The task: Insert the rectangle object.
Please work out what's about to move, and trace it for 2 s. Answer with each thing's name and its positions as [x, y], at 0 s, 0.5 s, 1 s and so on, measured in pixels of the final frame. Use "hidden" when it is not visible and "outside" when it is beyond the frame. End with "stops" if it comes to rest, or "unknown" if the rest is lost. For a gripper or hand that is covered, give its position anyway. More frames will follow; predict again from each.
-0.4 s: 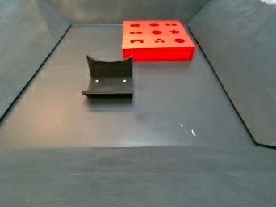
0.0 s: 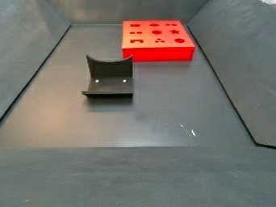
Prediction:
blue rectangular peg: hidden [131, 5] [134, 8] [136, 11] [137, 14]

